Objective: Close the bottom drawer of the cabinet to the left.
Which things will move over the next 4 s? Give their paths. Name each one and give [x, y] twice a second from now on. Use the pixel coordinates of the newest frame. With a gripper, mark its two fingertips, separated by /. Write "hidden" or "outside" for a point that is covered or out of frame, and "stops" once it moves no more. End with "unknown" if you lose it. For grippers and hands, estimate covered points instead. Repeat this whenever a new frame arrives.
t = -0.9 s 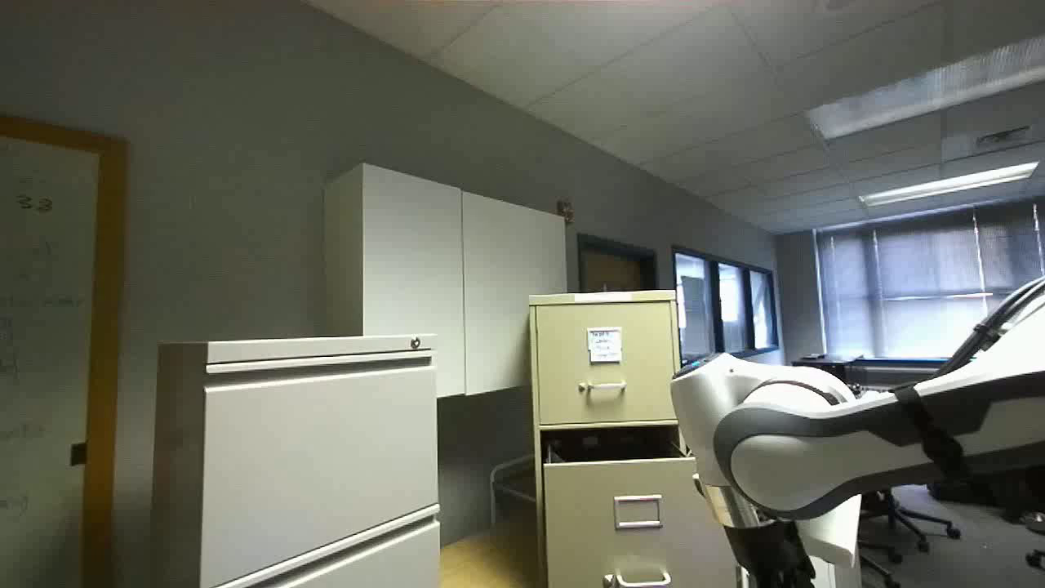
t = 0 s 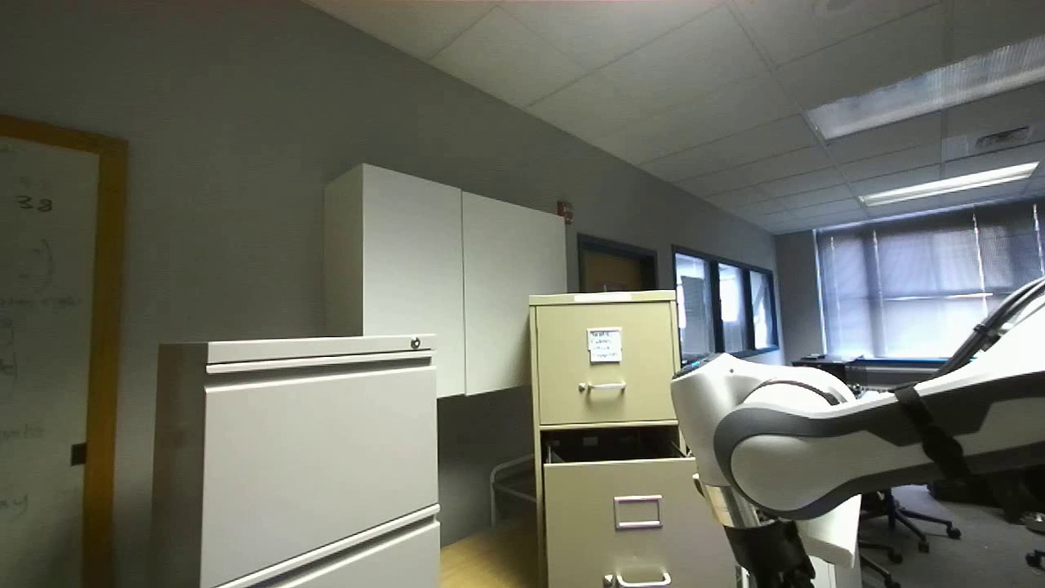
beige filing cabinet drawer: [633, 529] [633, 529] [633, 529] [633, 529] [633, 529] [631, 525] [623, 510] [617, 498] [616, 493]
gripper: outside outside [718, 583]/outside [648, 547]/[642, 573] [595, 548]/[595, 549] [593, 532]/[593, 533] [591, 492]/[591, 492] [599, 458]/[599, 458] [637, 436]/[637, 436]

